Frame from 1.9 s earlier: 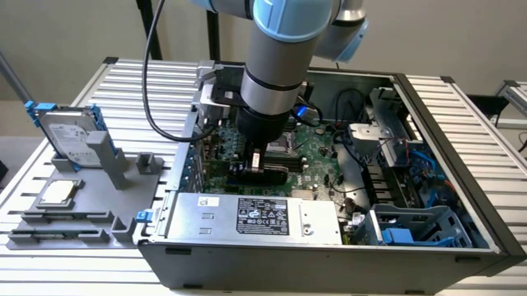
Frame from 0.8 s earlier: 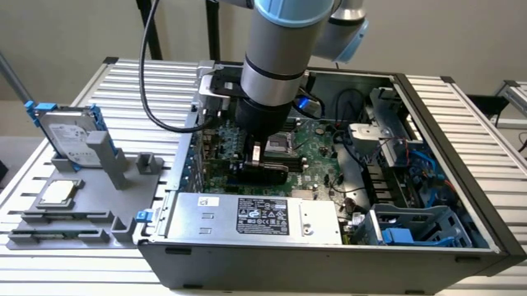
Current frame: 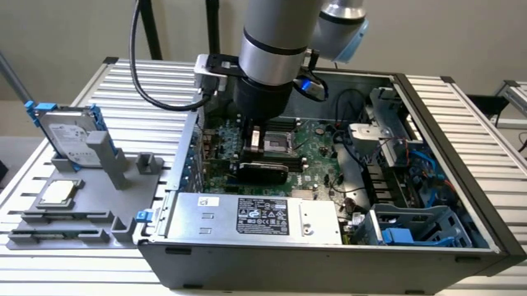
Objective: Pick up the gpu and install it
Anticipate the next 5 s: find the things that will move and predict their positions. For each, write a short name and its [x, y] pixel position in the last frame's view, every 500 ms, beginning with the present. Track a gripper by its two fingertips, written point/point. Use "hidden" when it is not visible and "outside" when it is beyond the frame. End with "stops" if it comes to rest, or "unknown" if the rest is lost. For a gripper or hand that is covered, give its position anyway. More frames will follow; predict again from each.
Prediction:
gripper: [247, 152]/[246, 162] [240, 156]/[240, 157] [234, 157]/[234, 157] [228, 157]/[228, 157] [222, 156]/[222, 156] [217, 154]/[217, 154] [213, 152]/[213, 153] [211, 153]/[211, 153] stops

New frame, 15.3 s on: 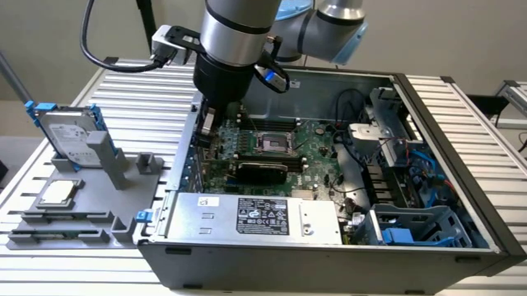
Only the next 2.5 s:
gripper: [205, 145]/[205, 146] [208, 142]/[208, 142] [215, 143]/[215, 143] [225, 145]/[225, 145] [234, 146]/[234, 146] [243, 146]/[243, 147]

